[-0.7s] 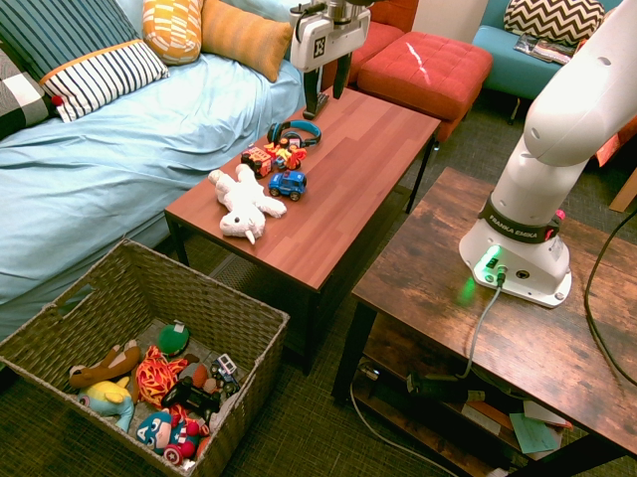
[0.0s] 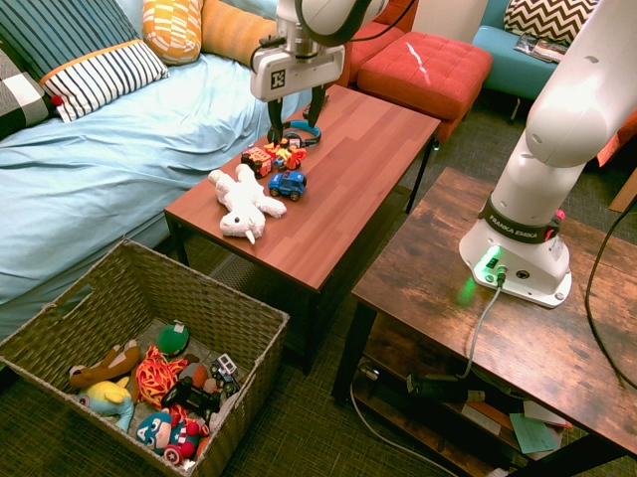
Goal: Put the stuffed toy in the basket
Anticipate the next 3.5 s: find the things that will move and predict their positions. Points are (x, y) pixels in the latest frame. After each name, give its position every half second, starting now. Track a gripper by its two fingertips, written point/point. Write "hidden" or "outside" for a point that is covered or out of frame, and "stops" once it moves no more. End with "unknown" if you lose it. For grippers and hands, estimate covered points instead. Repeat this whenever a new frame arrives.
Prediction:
white stuffed unicorn: (244, 202) (244, 202) (244, 202) (244, 202) (244, 204) (245, 210) (219, 204) (188, 271)
robot gripper: (278, 140)/(312, 126) (261, 165)/(296, 153) (244, 189)/(280, 180) (228, 212)/(264, 206) (229, 217)/(257, 210) (236, 222)/(254, 210) (214, 216)/(226, 200) (184, 286)/(195, 269)

